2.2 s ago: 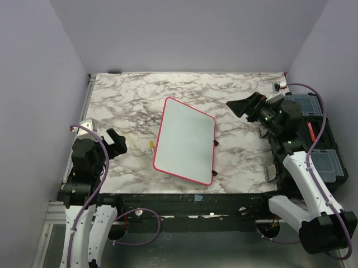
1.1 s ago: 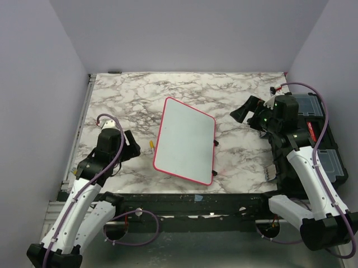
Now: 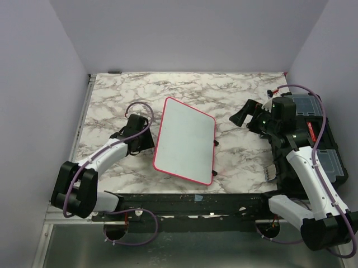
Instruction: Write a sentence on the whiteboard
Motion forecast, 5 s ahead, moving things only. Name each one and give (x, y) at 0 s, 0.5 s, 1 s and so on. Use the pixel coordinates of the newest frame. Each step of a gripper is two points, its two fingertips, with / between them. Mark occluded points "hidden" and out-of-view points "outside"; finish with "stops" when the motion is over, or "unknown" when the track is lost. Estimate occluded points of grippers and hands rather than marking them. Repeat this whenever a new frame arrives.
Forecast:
white marker pen: (155, 154) (155, 154) (155, 154) hidden (150, 146) (144, 143) (145, 138) (151, 133) (157, 132) (163, 132) (174, 137)
yellow marker cap: hidden hidden hidden hidden hidden (133, 124) (137, 120) (143, 114) (148, 114) (154, 114) (163, 121)
robot's left gripper: (144, 146)/(153, 144) (147, 143)/(154, 142) (150, 146)/(155, 144) (156, 145)/(156, 145) (153, 141)/(153, 141) (138, 131)/(138, 131) (136, 121)/(136, 121) (146, 117)/(146, 117) (147, 118)/(147, 118) (143, 122)/(152, 122) (143, 125)/(155, 127)
robot's right gripper: (231, 118)/(247, 124) (230, 119)/(246, 125) (229, 120)/(245, 126) (229, 123)/(245, 128) (225, 122)/(240, 127) (213, 118)/(222, 117) (174, 137)/(179, 132) (154, 139)/(158, 134) (150, 137)/(150, 136) (160, 136)/(160, 136) (174, 138)/(174, 138)

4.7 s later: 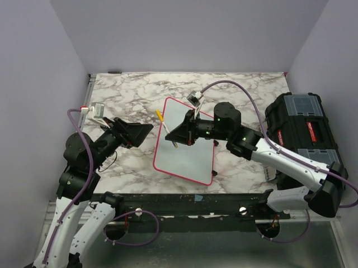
white marker pen: (169, 133) (176, 138) (178, 143) (178, 143) (178, 141) (179, 135) (179, 133) stops
yellow marker cap: (159, 116) (165, 124) (166, 132) hidden hidden (162, 125) stops
robot's left gripper: (141, 123)/(152, 124) (149, 125)/(160, 127) (163, 127)/(168, 128) (167, 133)/(168, 133) (167, 134)/(168, 134) (168, 128)/(168, 128) (166, 126)/(166, 126) stops
robot's right gripper: (166, 137)/(166, 137) (176, 141)/(176, 141) (176, 146)/(176, 145) (174, 146)/(174, 145) (170, 147)/(181, 130) (179, 131)/(186, 121) (179, 130)/(183, 122) (177, 133)/(177, 129) (174, 132)/(174, 130) stops

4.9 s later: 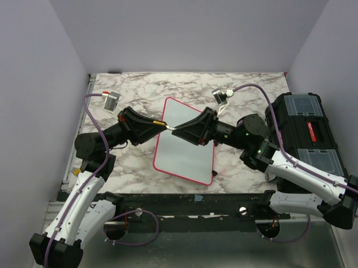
white marker pen: (179, 131) (179, 131) (179, 130) (178, 130) (178, 132) (179, 132) (179, 132) (178, 133) (179, 135) (184, 135) (190, 135)
yellow marker cap: (159, 123) (159, 123) (159, 123) (158, 123) (158, 125) (159, 126) (160, 126) (160, 127) (155, 124) (143, 121) (139, 138)
robot's left gripper: (166, 124)/(166, 124) (165, 123)/(165, 123) (165, 122)/(165, 123) (165, 122)/(165, 123) (164, 122)/(164, 124) (161, 120)/(162, 128) (161, 120)/(162, 123) (160, 123)/(160, 123) (152, 118)/(152, 118) (143, 117)/(144, 117) (135, 139)/(136, 139)
robot's right gripper: (172, 132)/(173, 130) (172, 133)/(173, 129) (172, 132)/(173, 129) (172, 131)/(172, 129) (172, 130)/(172, 130) (174, 130)/(174, 130) (174, 130)/(174, 130) (174, 130)/(174, 130) (179, 133)/(179, 132) (185, 135)/(185, 134) (190, 134)/(190, 133)

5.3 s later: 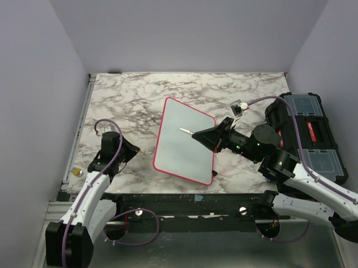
white marker pen: (194, 135) (196, 136) (197, 136) (197, 136) (198, 134) (207, 124) (219, 112) (229, 107) (236, 104) stops
yellow marker cap: (138, 150) (143, 151) (148, 150) hidden hidden hidden hidden hidden hidden hidden hidden
robot's left gripper: (137, 149)/(138, 148) (140, 151)/(141, 150) (148, 147)/(149, 146) (157, 145)/(158, 144) (147, 143)/(154, 139) (140, 142)/(147, 140) (170, 149)/(177, 150) (212, 157)/(217, 159) (226, 168)/(229, 169) (218, 173)/(220, 174) (209, 168)/(211, 169)
robot's right gripper: (193, 134)/(194, 133) (195, 135)/(196, 135) (196, 135)/(196, 135) (196, 135)/(197, 135) (197, 135)/(198, 134) (204, 122)/(205, 122) (219, 110)/(220, 110) (229, 105)/(230, 105) (237, 103)/(238, 103) stops

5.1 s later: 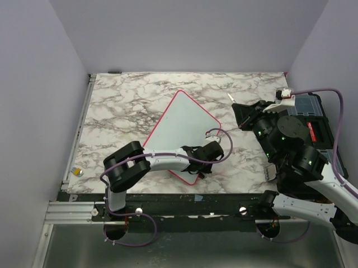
red-framed whiteboard: (183, 137) (181, 130) (179, 128) stops
white marker pen: (235, 104) (233, 105) (232, 105) (233, 105) (236, 105) (235, 109) (221, 116) (203, 125) (197, 130) (196, 131) (194, 133)
robot's left gripper: (207, 167)/(209, 168) (199, 161)/(201, 162) (196, 156)/(197, 157) (198, 161)/(202, 164) (202, 158)/(206, 162) (172, 133)/(183, 138) (133, 113)/(150, 114) (130, 99)/(142, 97) (143, 102)/(149, 100) (149, 104)/(153, 102) (155, 107)/(157, 106)
robot's right gripper: (235, 103)/(236, 103) (232, 104)/(233, 104) (230, 104)/(232, 104) (231, 104)/(232, 104) (236, 105)/(237, 105) (235, 109)/(236, 109) (223, 113)/(225, 113) (198, 127)/(199, 126) (196, 130)/(196, 130) (194, 131)/(195, 131) (192, 133)/(193, 133)

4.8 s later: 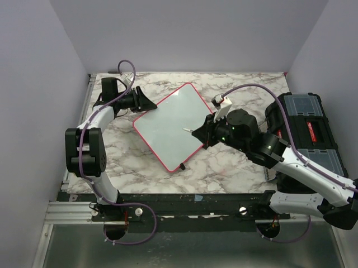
white marker pen: (195, 132) (193, 134) (186, 133) (172, 130) (162, 129) hidden hidden hidden (159, 135) (160, 135) hidden
robot's left gripper: (154, 106)/(156, 105) (157, 110)/(158, 109) (160, 110)/(160, 110) stops
robot's right gripper: (193, 132)/(194, 132) (191, 134)/(192, 134) (185, 133)/(186, 133) (170, 129)/(171, 129) (155, 130)/(156, 130) (153, 129)/(155, 128) (152, 128)/(153, 127) (152, 128)/(153, 128) (158, 134)/(159, 134) (161, 131)/(162, 130) (158, 126)/(159, 126)

